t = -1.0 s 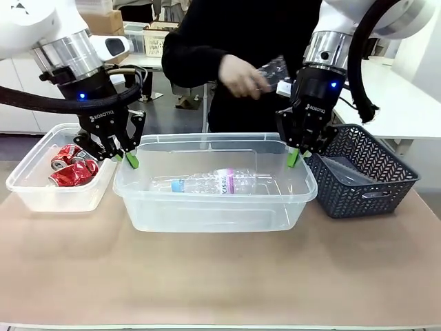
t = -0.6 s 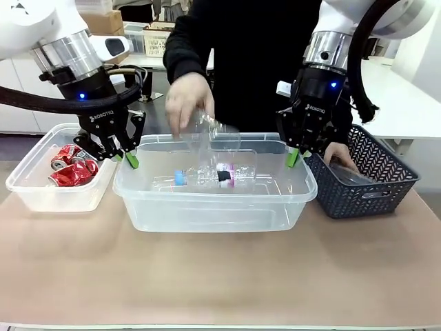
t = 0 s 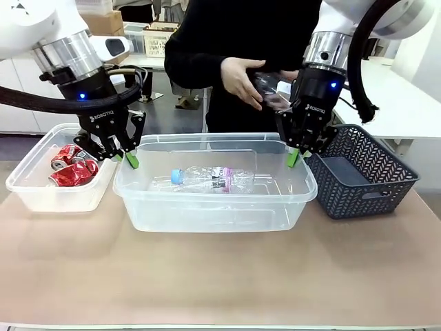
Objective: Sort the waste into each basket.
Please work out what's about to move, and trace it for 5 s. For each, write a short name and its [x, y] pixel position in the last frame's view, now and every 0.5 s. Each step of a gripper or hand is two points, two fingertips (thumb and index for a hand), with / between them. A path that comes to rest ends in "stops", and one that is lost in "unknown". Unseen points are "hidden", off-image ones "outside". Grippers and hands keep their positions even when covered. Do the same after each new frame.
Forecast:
large clear plastic bin: [215, 183] [215, 183] [215, 183] [215, 183] [215, 183] [211, 171] [205, 151] [202, 137] stops
water bottle with blue cap and pink label: [213, 177] [213, 178] [211, 177] [207, 174] [205, 173] [202, 162] [198, 143] [197, 132] [199, 129] stops
crushed clear bottle with black patch: [216, 182] [216, 181] [215, 179] [213, 178] [213, 179] [209, 168] [202, 148] [200, 135] [202, 133] stops
large clear plastic bottle: [283, 98] [232, 124] [224, 156] [223, 174] [219, 181] [215, 169] [208, 149] [205, 136] stops
hand on the left: [265, 63]/[262, 101] [226, 84]/[210, 102] [208, 125]/[188, 132] [189, 96]/[188, 105] [167, 89]/[179, 102] [161, 102]/[166, 124] [166, 100]/[158, 131] [165, 96]/[154, 130] stops
hand on the right: [280, 72]/[277, 105] [271, 83]/[260, 104] [277, 97]/[267, 110] [271, 102]/[262, 113] [263, 96]/[247, 112] [259, 94]/[242, 116] [256, 101]/[246, 125] [252, 100]/[246, 125] stops
robot's left gripper: [134, 166]/[132, 167] [134, 166]/[132, 167] [134, 166]/[132, 167] [134, 166]/[131, 167] [134, 166]/[131, 167] [134, 166]/[131, 167] [133, 145]/[130, 146] [140, 119]/[138, 119] [142, 121]/[140, 121] [142, 121]/[140, 121] [152, 113]/[128, 118]
robot's right gripper: [293, 167]/[290, 166] [293, 167]/[290, 166] [293, 167]/[290, 166] [293, 167]/[290, 166] [293, 167]/[290, 166] [293, 167]/[290, 166] [281, 149]/[279, 149] [265, 126]/[263, 126] [266, 126]/[264, 125] [265, 126]/[263, 126] [276, 113]/[255, 106]

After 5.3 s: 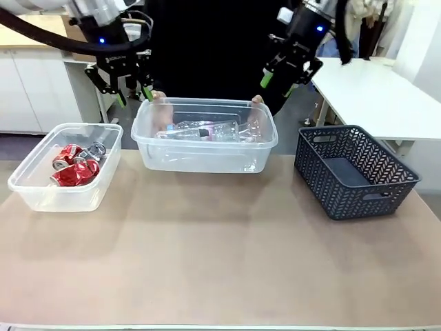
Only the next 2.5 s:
large clear plastic bin: [205, 135] [204, 134] [204, 137] [180, 137] [156, 164] [152, 167]
water bottle with blue cap and pink label: [201, 130] [204, 129] [208, 132] [198, 134] [183, 159] [179, 164]
crushed clear bottle with black patch: [204, 133] [205, 132] [207, 134] [179, 140] [162, 165] [159, 168]
large clear plastic bottle: [208, 134] [207, 134] [207, 137] [163, 139] [143, 165] [138, 166]
hand on the left: [165, 96]/[158, 130] [163, 95]/[162, 128] [172, 96]/[170, 128] [174, 97]/[167, 124] [170, 121]/[163, 137] outside
hand on the right: [254, 101]/[249, 125] [256, 103]/[249, 127] [262, 109]/[256, 137] [220, 130]/[204, 161] [191, 172]/[183, 193] outside
robot's left gripper: [152, 96]/[118, 103] [152, 92]/[118, 103] [152, 92]/[118, 103] [152, 92]/[118, 103] [156, 74]/[123, 94] [89, 61]/[79, 102]
robot's right gripper: [288, 93]/[259, 80] [296, 104]/[268, 95] [296, 104]/[268, 95] [296, 104]/[268, 95] [314, 73]/[292, 42] [396, 43]/outside

